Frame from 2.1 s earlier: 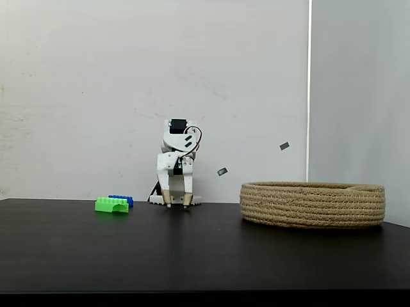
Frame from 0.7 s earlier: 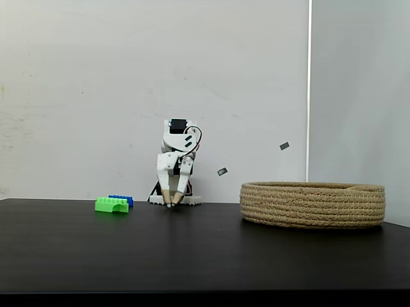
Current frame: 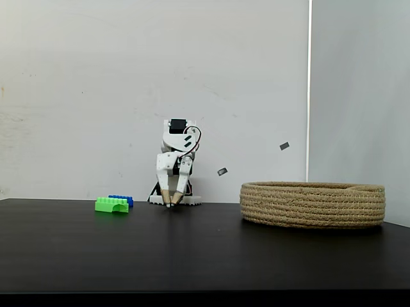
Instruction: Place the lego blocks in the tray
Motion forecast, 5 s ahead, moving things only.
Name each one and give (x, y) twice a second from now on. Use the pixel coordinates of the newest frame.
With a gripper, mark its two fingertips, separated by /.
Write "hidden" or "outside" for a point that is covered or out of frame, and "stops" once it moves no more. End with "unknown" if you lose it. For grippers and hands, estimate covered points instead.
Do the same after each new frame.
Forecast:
green lego block: (111, 205) (111, 205) (111, 205) (111, 205) (112, 205) (114, 205) (126, 202) (182, 190) (238, 177) (283, 168) hidden
gripper: (170, 209)/(170, 209) (150, 187)/(170, 176) (124, 183)/(126, 171) (110, 193)/(101, 185) (111, 200)/(98, 195) (118, 209)/(104, 207) (113, 214)/(110, 214) (149, 159)/(152, 155) (237, 157)/(245, 152) (273, 176)/(298, 163) (179, 159)/(194, 145)

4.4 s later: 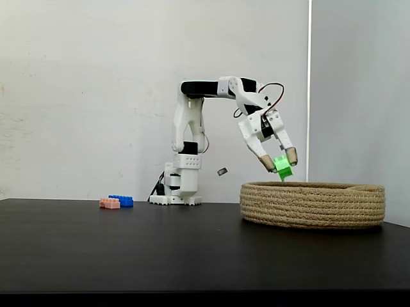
pink lego block: (110, 203) (110, 203) (110, 203) (110, 203) (110, 203) (110, 203) (110, 203) (110, 203) (110, 203) (111, 203) (115, 193)
gripper: (274, 174)/(289, 166) (209, 158)/(231, 142) (115, 176)/(121, 171) (97, 187)/(92, 184) (93, 200)/(80, 200) (97, 198)/(83, 198) (108, 199)/(96, 200) (107, 201)/(95, 201) (111, 208)/(99, 209) (112, 213)/(103, 213) (111, 213)/(106, 212)

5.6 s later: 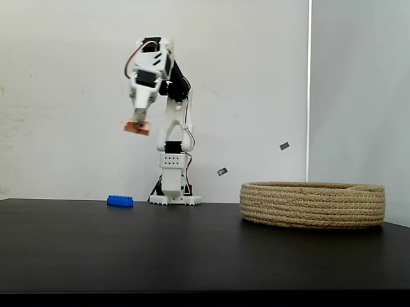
pink lego block: (137, 127) (250, 139) (290, 173) hidden hidden hidden hidden hidden hidden hidden hidden
gripper: (142, 134)/(143, 129) (259, 136)/(268, 130) (275, 152)/(308, 132) (211, 158)/(242, 141) (112, 166)/(109, 155) (100, 186)/(87, 183) (107, 189)/(94, 185) (113, 198)/(101, 195) (111, 202)/(105, 200) (112, 204)/(112, 204) (112, 202)/(106, 200)

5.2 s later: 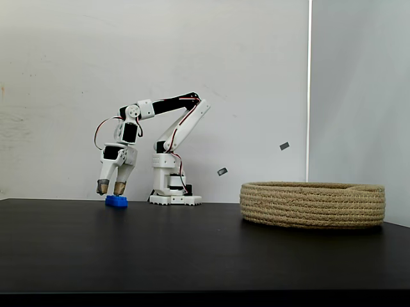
blue lego block: (117, 201) (120, 201) (120, 201) (120, 201) (120, 201) (120, 201) (116, 182) (151, 150) (211, 145) (254, 152) hidden
gripper: (112, 202)/(99, 198) (113, 198)/(100, 195) (115, 195)/(102, 192) (119, 200)/(105, 198) (119, 206)/(105, 204) (119, 208)/(112, 207) (119, 196)/(114, 195) (142, 144)/(143, 140) (214, 151)/(221, 147) (267, 173)/(276, 169) (277, 185)/(307, 173)

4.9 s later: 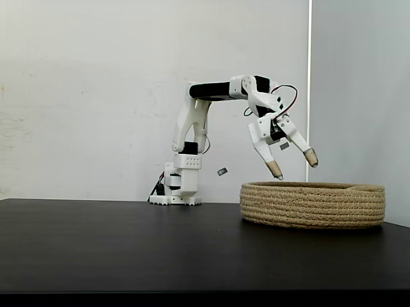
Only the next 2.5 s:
gripper: (279, 186)/(310, 173) (210, 177)/(211, 177) (183, 201)/(183, 201) (185, 210)/(185, 210) (182, 210)/(182, 210) (181, 210)/(182, 210)

